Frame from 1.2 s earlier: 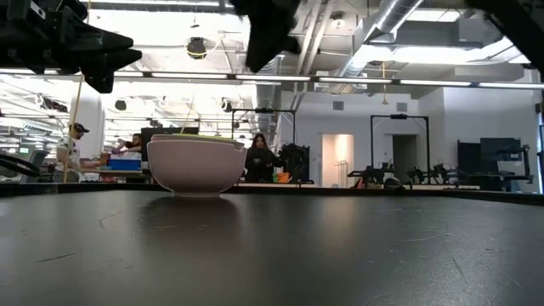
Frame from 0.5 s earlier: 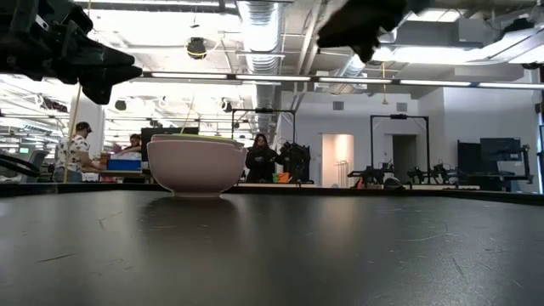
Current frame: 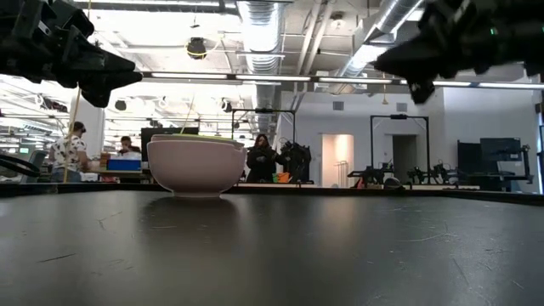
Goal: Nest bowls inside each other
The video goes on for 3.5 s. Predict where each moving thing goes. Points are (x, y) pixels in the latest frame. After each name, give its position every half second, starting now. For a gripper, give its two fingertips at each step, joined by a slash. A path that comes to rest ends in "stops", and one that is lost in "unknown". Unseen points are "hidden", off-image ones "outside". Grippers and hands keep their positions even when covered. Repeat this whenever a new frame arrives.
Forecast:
left gripper: (142, 76)/(134, 65) (142, 78)/(134, 68) (141, 84)/(133, 74) (140, 95)/(133, 86) (139, 102)/(132, 94) stops
right gripper: (373, 66)/(377, 58) (392, 119)/(394, 110) (412, 128)/(416, 120) stops

